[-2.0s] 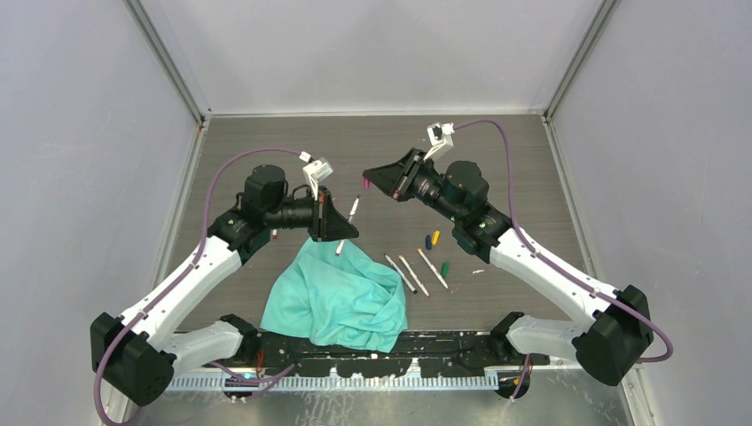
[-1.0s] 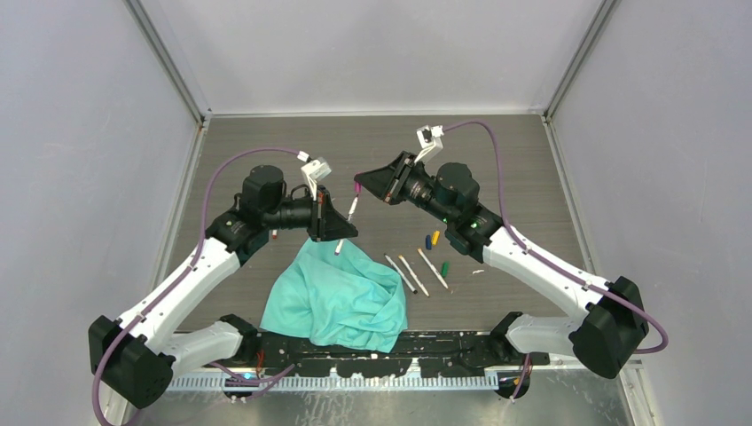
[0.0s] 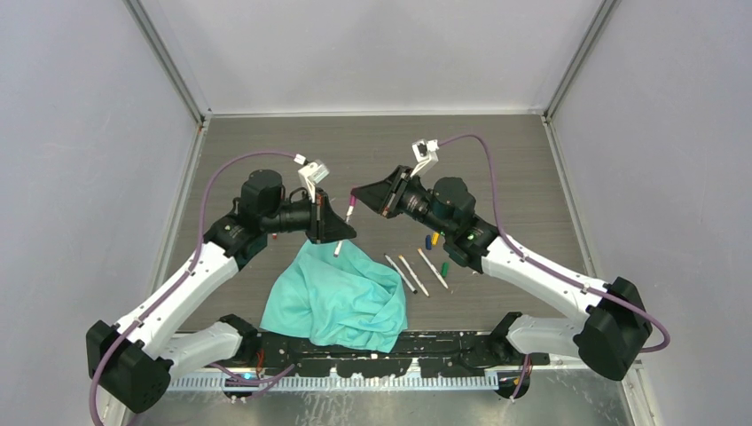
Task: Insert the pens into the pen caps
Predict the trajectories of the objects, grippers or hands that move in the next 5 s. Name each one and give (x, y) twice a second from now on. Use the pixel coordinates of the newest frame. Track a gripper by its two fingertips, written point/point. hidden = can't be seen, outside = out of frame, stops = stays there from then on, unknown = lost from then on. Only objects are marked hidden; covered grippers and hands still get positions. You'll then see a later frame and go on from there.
white pen: (345, 227) (343, 228) (343, 227) (343, 227) (343, 228) (342, 231) (337, 242) (331, 234) (323, 219) (315, 207) (302, 212)
magenta pen cap: (353, 200) (349, 205) (349, 204) (350, 204) (350, 206) (349, 209) (347, 218) (340, 211) (332, 197) (324, 185) hidden
robot's left gripper: (354, 230)/(355, 231) (351, 231)/(352, 232) (351, 231)/(352, 232) (352, 232)/(352, 233) (352, 232)/(353, 233) (352, 233)/(353, 234) (347, 243)/(348, 244) (343, 256)/(344, 257) (342, 245)/(343, 246) (313, 212)/(315, 213) (290, 211)/(292, 212)
robot's right gripper: (353, 191)/(355, 191) (350, 199)/(352, 199) (354, 197)/(376, 191) (349, 185)/(364, 180) (347, 192)/(354, 189) (346, 196)/(349, 195) (342, 209)/(345, 207) (339, 225)/(341, 223) (340, 229)/(354, 222) (383, 190)/(410, 190) (392, 216)/(418, 217)

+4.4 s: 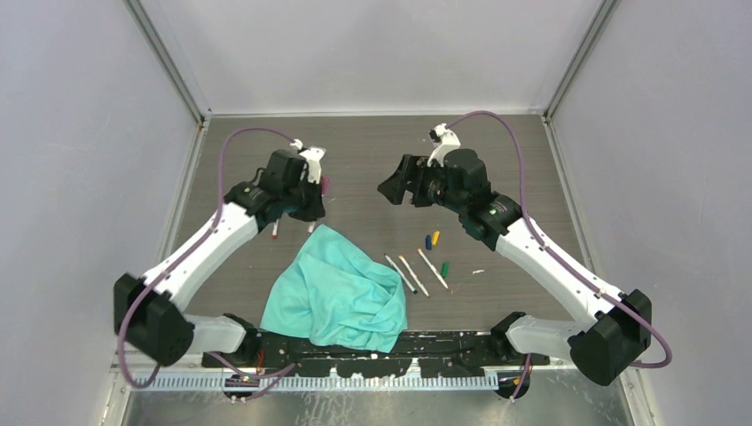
white pen: (317, 206) (304, 211) (290, 216) (283, 219) stops
magenta pen cap: (324, 185) hidden hidden (284, 202) (284, 202) (284, 202) (284, 202) hidden hidden hidden (284, 202)
robot's left gripper: (319, 211)/(321, 212) (289, 214)/(291, 214) (283, 218)/(289, 219) (272, 209)/(299, 211) (265, 203)/(299, 206) (266, 204)/(299, 207) (266, 204)/(299, 207) (265, 203)/(299, 206) (265, 203)/(299, 205) (265, 202)/(299, 205) (272, 203)/(306, 205)
robot's right gripper: (379, 186)/(406, 186) (392, 216)/(418, 216) (390, 215)/(417, 216) (395, 221)/(418, 221) (407, 261)/(417, 259) (403, 280)/(411, 277) (402, 282)/(410, 278) (404, 282)/(412, 278) (411, 280)/(418, 277) (409, 279)/(412, 278) (401, 275)/(404, 274)

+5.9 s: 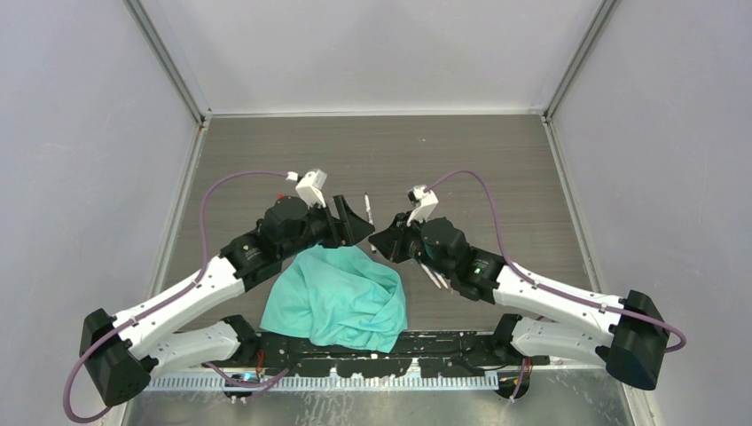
white pen: (370, 222) (368, 223) (367, 224) (363, 220) (354, 221) (345, 235) (343, 252) stops
robot's left gripper: (353, 227)/(373, 225) (365, 227)/(376, 226) (373, 227)/(378, 227) (373, 229)/(375, 229) (351, 213)/(353, 213) (352, 238)/(353, 240) (347, 255)/(349, 257) stops
robot's right gripper: (371, 237)/(374, 237) (367, 238)/(370, 237) (367, 238)/(370, 238) (368, 241)/(382, 239) (386, 229)/(408, 227) (403, 221)/(424, 221) (433, 237)/(452, 240) (430, 246)/(441, 247) (426, 241)/(432, 241) (427, 242)/(432, 242) (413, 219)/(418, 218)

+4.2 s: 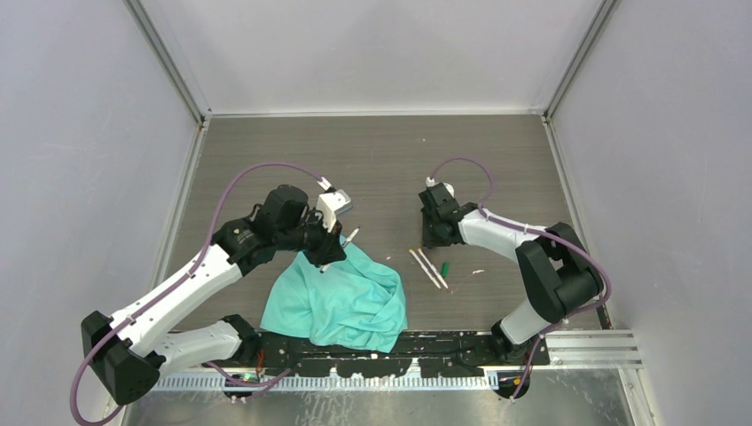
white pen: (340, 251) (339, 250) (339, 250) (338, 248) (338, 248) (338, 248) (338, 247) (337, 247) (328, 240) stops
robot's left gripper: (344, 253)/(345, 255) (344, 253)/(345, 255) (343, 252)/(344, 254) (342, 251)/(343, 253) (342, 251)/(343, 253) (342, 251)/(343, 253) (342, 250)/(343, 253) (341, 250)/(343, 252) (332, 245)/(334, 247) (327, 240)/(330, 243) (327, 240)/(330, 243)
robot's right gripper: (426, 243)/(433, 243) (426, 240)/(431, 240) (395, 217)/(399, 216) (376, 228)/(381, 226) (373, 231)/(385, 225) (380, 232)/(393, 227) (386, 227)/(399, 223) (385, 218)/(398, 214) (378, 213)/(391, 211) (370, 209)/(381, 207) (373, 218)/(382, 217)

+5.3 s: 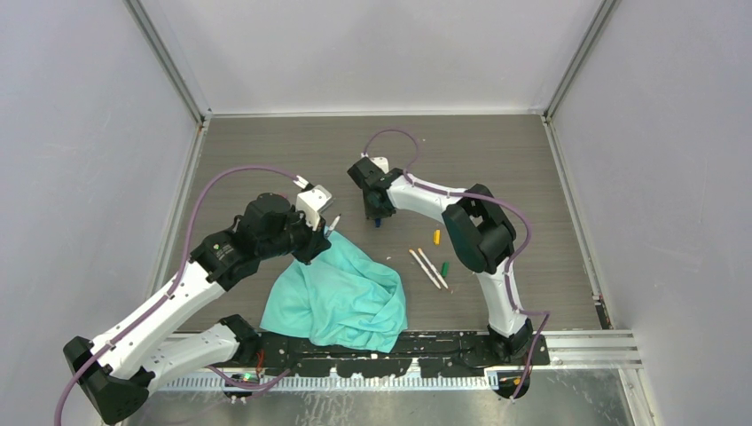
white pen: (325, 237) (325, 235) (338, 242) (350, 248) (351, 246) stops
blue pen cap: (378, 220) (385, 225) (389, 213) (375, 198) (372, 200) (369, 203) (366, 205) (365, 206) stops
robot's left gripper: (327, 240)/(330, 243) (328, 240)/(330, 242) (342, 246)/(345, 248) (354, 253)/(356, 254) (359, 248)/(361, 249) stops
robot's right gripper: (375, 217)/(380, 216) (384, 219)/(389, 219) (386, 206)/(391, 206) (373, 189)/(377, 189) (365, 195)/(369, 196) (365, 195)/(369, 195) (365, 196)/(369, 196) (362, 199)/(366, 199) stops

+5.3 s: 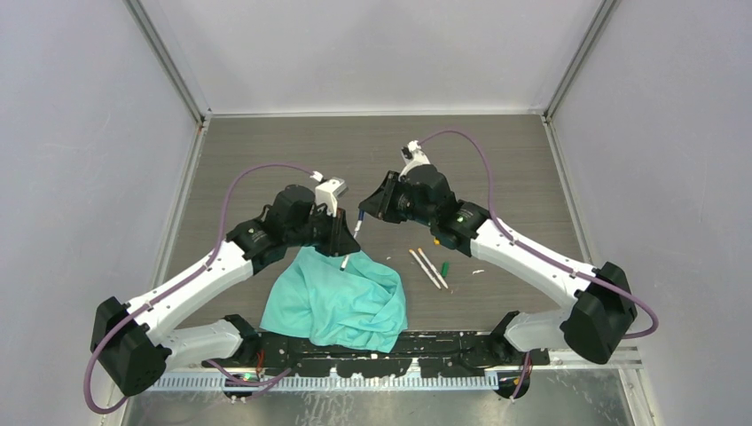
white pen: (353, 242) (353, 239) (353, 237) (355, 236) (355, 238) (353, 243) (345, 258) (338, 271) (339, 272) (344, 268) (349, 264)
blue pen cap: (361, 214) (361, 217) (363, 214) (365, 213) (365, 216) (364, 220) (358, 235) (349, 248) (349, 250) (355, 247) (361, 244)
robot's left gripper: (356, 244)/(358, 245) (355, 243)/(357, 244) (354, 230)/(356, 232) (361, 240)/(362, 242) (362, 240)/(363, 242) (361, 244)/(362, 246) (352, 256)/(354, 258) (345, 270)/(347, 272) (342, 276)/(344, 277) (343, 275)/(344, 277) (357, 265)/(358, 267)
robot's right gripper: (360, 206)/(364, 207) (358, 212)/(362, 213) (367, 192)/(391, 191) (364, 195)/(375, 189) (361, 206)/(366, 202) (361, 210)/(363, 208) (355, 226)/(358, 224) (344, 240)/(347, 239) (342, 247)/(344, 246) (345, 245)/(348, 243) (354, 232)/(372, 222)

